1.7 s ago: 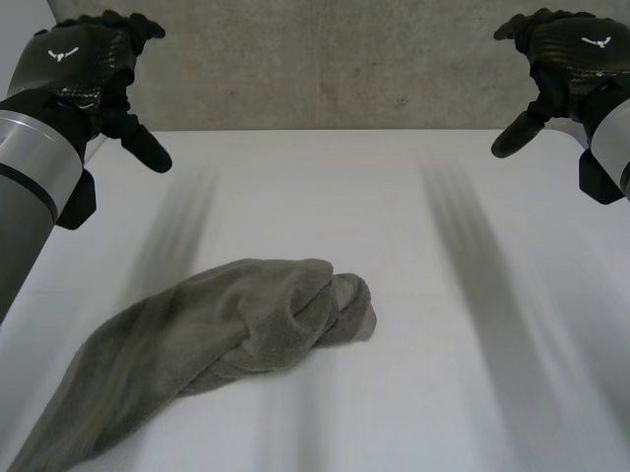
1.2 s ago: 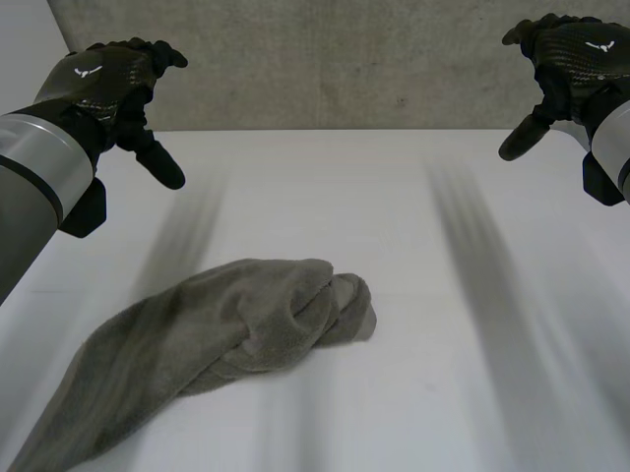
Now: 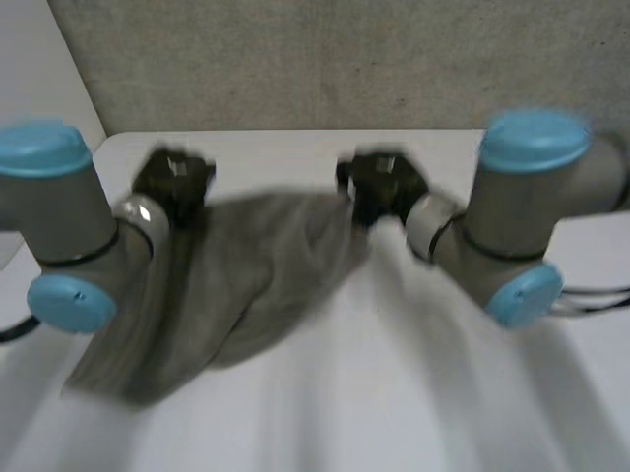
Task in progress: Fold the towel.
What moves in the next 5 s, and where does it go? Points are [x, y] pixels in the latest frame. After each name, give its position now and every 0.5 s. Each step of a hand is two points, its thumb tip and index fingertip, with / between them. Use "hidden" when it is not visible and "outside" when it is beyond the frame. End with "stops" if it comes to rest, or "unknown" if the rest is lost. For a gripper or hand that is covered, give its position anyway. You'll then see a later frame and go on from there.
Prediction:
gray towel: [219, 285] [253, 285] [288, 285] [310, 293] [315, 298] [316, 298] [297, 191] [282, 84] [328, 228] [327, 255] [327, 256]
left robot hand: [197, 218]/[211, 175] [180, 255]/[193, 209] [164, 291]/[175, 244] [163, 295]/[188, 223] [192, 319]/[241, 244] [223, 343]/[261, 298] [189, 206]/[209, 182] [148, 71]/[159, 49] [201, 265]/[211, 222] [173, 242]/[186, 212] [170, 249]/[182, 215]
right robot hand: [359, 223]/[342, 187] [403, 260]/[375, 225] [447, 296]/[408, 262] [453, 267]/[401, 206] [407, 270]/[360, 211] [380, 290]/[351, 260] [419, 170]/[399, 155] [461, 65]/[442, 50] [419, 292]/[388, 260] [434, 349]/[378, 305] [411, 346]/[352, 304]

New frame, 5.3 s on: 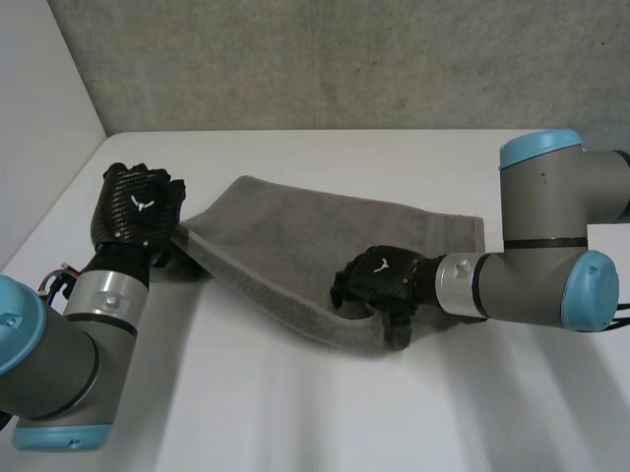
gray towel: [327, 257] [323, 258] [321, 257] [308, 243] [295, 229] [287, 202] [286, 152] [285, 103] [303, 230] [298, 237] [297, 239]
left robot hand: [167, 253]/[180, 216] [151, 248]/[162, 214] [147, 246]/[159, 211] [142, 225]/[155, 185] [138, 204]/[152, 158] [135, 173]/[150, 125] [135, 126]/[147, 79] [136, 79]/[145, 34] [173, 265]/[187, 226] [146, 271]/[166, 216] [143, 300]/[175, 239]
right robot hand: [398, 344]/[337, 304] [403, 357]/[348, 329] [389, 334]/[348, 317] [419, 300]/[381, 273] [449, 266]/[415, 229] [468, 224]/[438, 180] [470, 168]/[444, 125] [472, 113]/[450, 69] [457, 294]/[423, 256] [482, 302]/[451, 262] [481, 305]/[450, 264]

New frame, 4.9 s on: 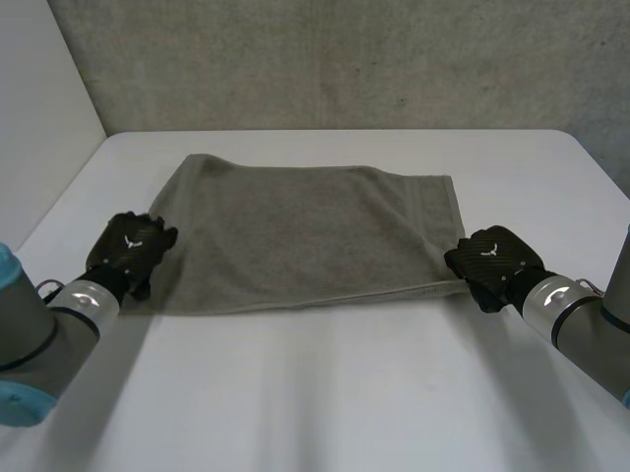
left robot hand: [144, 297]/[174, 236] [142, 312]/[176, 251] [142, 307]/[170, 252] [144, 296]/[164, 250] [149, 293]/[162, 258] [153, 293]/[165, 257] [160, 289]/[176, 243] [174, 282]/[183, 242] [181, 289]/[186, 265] [178, 288]/[186, 269] [165, 280]/[176, 260]

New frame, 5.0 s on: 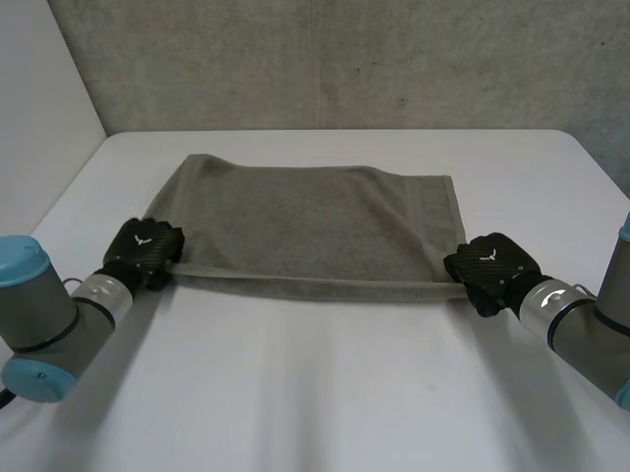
gray towel: [298, 234] [311, 248] [323, 262] [332, 272] [328, 265] [325, 259] [323, 255] [323, 254] [394, 262] [349, 264] [335, 265]
left robot hand: [165, 280]/[176, 260] [148, 280]/[163, 255] [132, 279]/[149, 250] [121, 274]/[142, 237] [135, 253]/[156, 196] [149, 231]/[170, 154] [172, 237]/[185, 145] [190, 266]/[197, 171] [189, 265]/[195, 169] [191, 267]/[198, 171] [234, 259]/[245, 162]
right robot hand: [480, 309]/[450, 269] [506, 297]/[470, 261] [531, 285]/[491, 253] [548, 272]/[505, 239] [533, 254]/[496, 203] [517, 236]/[487, 168] [508, 262]/[483, 197] [510, 281]/[495, 256] [602, 227]/[582, 190] [327, 283]/[303, 253] [371, 266]/[330, 209]

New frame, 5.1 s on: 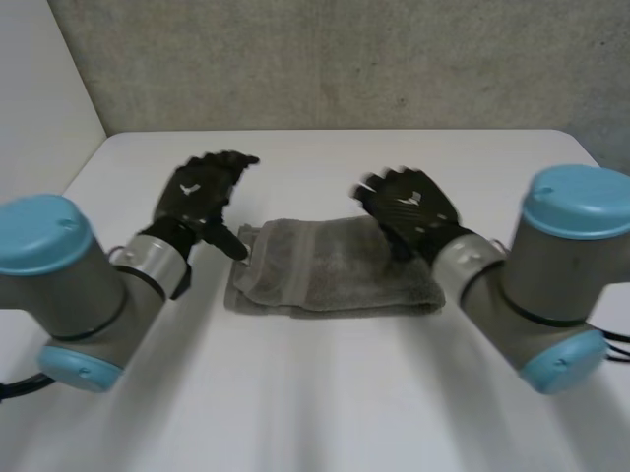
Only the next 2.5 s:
left robot hand: [244, 257]/[257, 160] [246, 275]/[266, 183] [228, 240]/[243, 138] [218, 222]/[227, 115] [219, 234]/[229, 128] [219, 235]/[229, 130]
right robot hand: [400, 258]/[355, 194] [433, 286]/[408, 248] [409, 269]/[377, 227] [409, 277]/[376, 234] [431, 297]/[407, 262] [422, 279]/[397, 242]

